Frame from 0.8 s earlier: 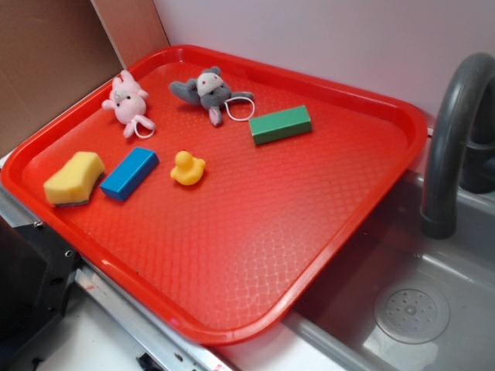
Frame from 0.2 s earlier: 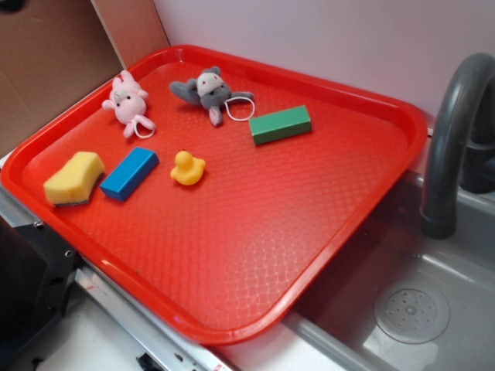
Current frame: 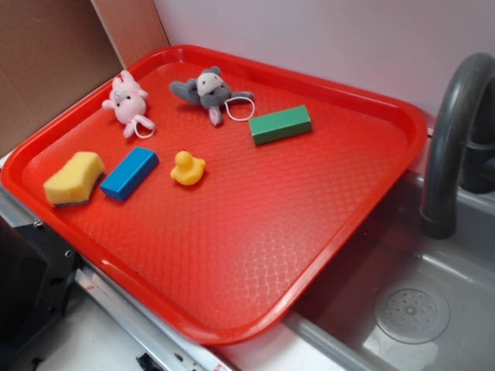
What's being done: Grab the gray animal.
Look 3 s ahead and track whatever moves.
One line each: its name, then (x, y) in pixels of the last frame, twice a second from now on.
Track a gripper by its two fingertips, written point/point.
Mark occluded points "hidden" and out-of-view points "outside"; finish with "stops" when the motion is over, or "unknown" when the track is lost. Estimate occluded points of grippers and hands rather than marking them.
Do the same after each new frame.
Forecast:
gray plush animal: (209, 93) (209, 93) (209, 93) (209, 93) (207, 92) (207, 91) (186, 54)
robot's right gripper: outside outside (127, 4)/outside (147, 47)/(197, 23) (171, 76)/(219, 58) (191, 107)/(237, 91) (174, 75)/(211, 68)

